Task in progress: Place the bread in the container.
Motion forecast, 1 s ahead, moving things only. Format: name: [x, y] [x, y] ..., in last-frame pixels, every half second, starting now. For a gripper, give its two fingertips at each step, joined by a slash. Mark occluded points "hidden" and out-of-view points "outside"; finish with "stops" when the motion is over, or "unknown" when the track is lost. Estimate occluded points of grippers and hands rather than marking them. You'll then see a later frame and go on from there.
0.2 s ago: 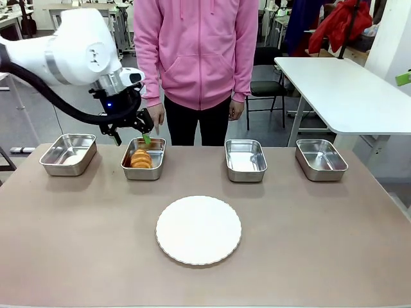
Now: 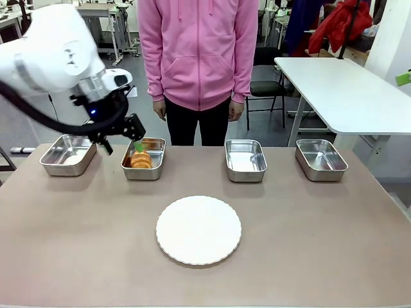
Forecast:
robot's left gripper: [139, 153]/[111, 155] [123, 187]/[92, 186] [123, 189]/[91, 188]

